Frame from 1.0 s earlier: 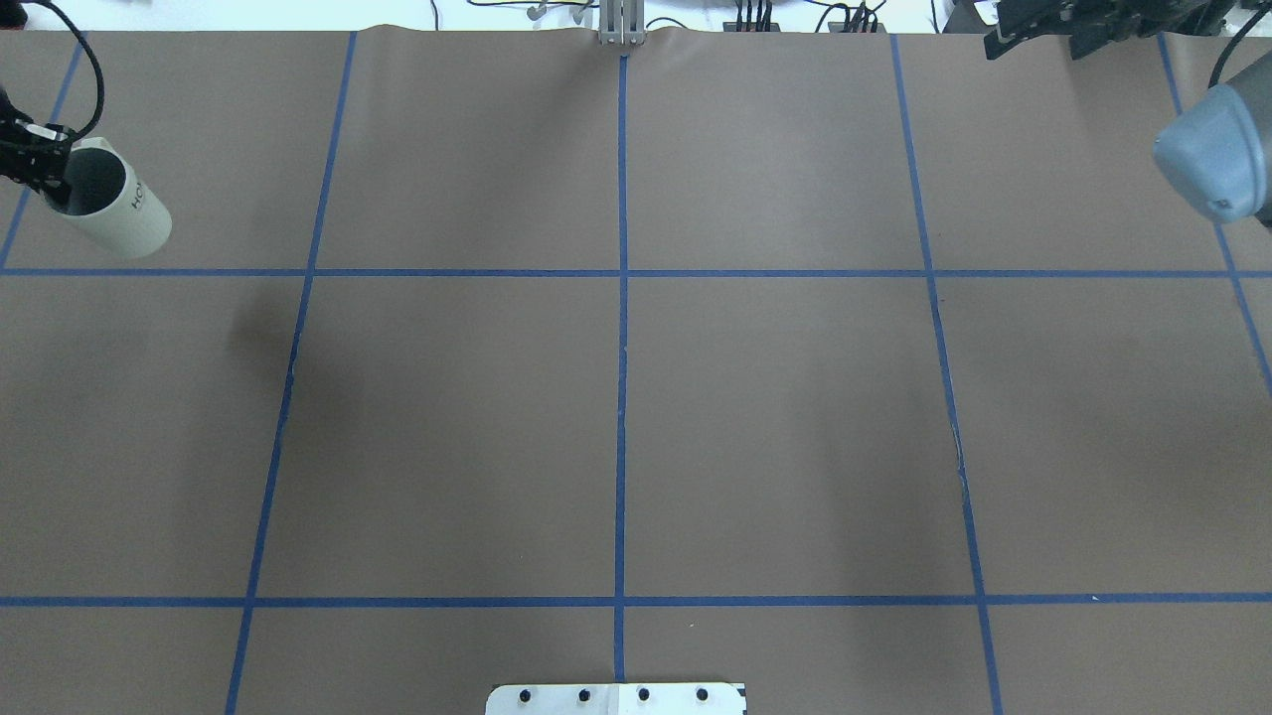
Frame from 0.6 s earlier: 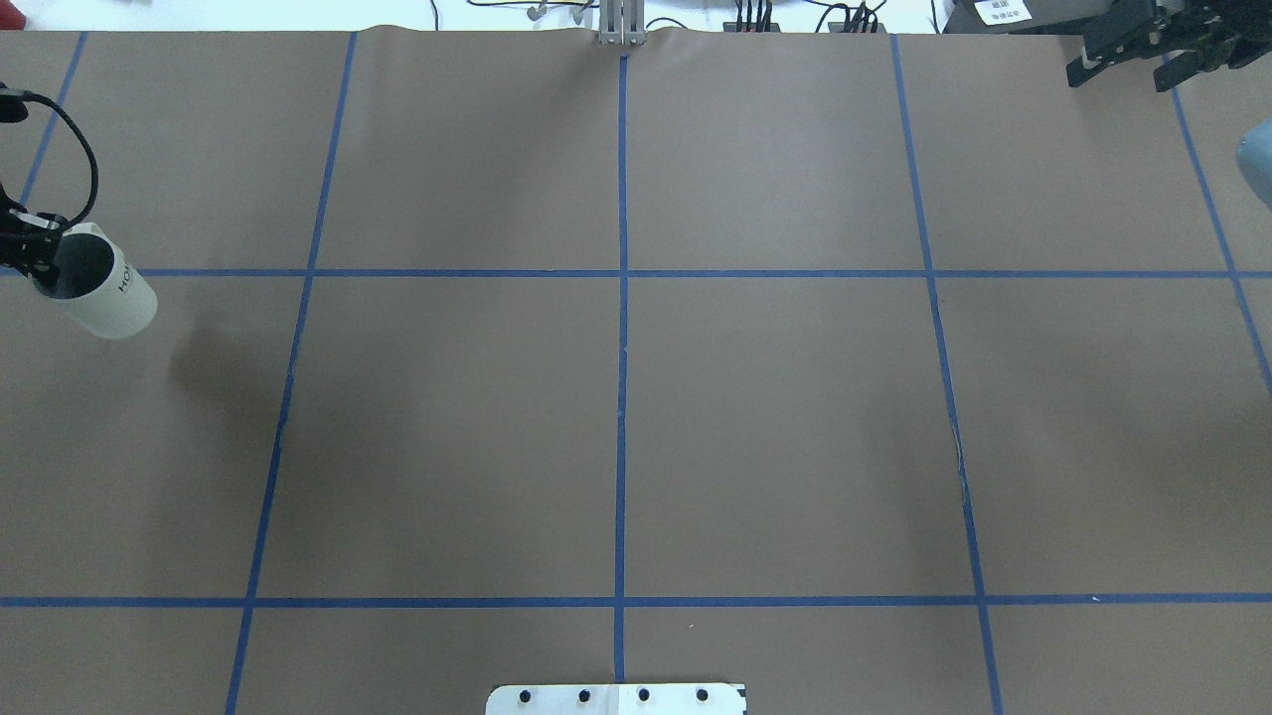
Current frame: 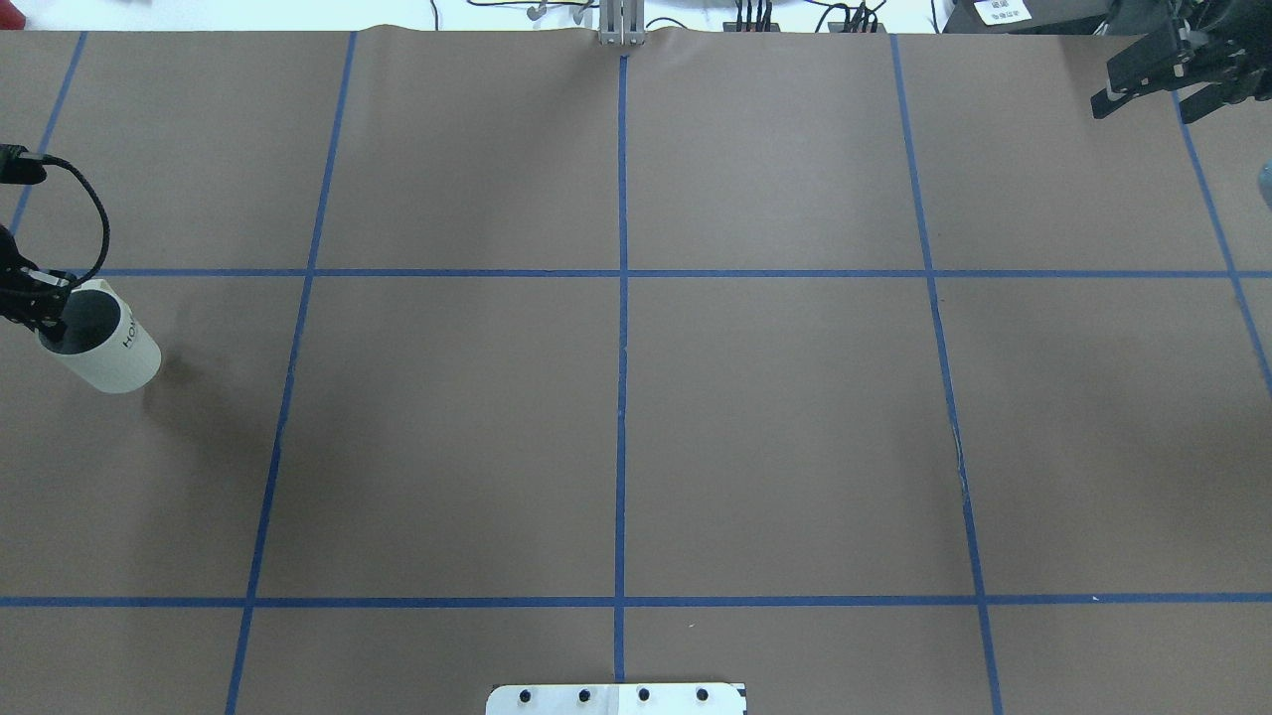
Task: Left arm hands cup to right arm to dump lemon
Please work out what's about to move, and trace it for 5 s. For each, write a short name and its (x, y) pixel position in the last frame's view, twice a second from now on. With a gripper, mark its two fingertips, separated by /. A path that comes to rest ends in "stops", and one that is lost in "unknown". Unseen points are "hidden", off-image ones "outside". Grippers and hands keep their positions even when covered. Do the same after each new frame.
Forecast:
white mug: (101, 338) (110, 362) (112, 378) stops
robot's left gripper: (54, 332)/(59, 332) (61, 357)/(65, 357) (68, 370)/(81, 371) (41, 367)/(97, 371) outside/(75, 324) outside outside outside outside outside outside
robot's right gripper: (1096, 110)/(1176, 115) (1097, 120)/(1177, 125) (1100, 118)/(1180, 123) (1105, 123)/(1184, 124) (1183, 162)/(1261, 147) outside outside outside stops

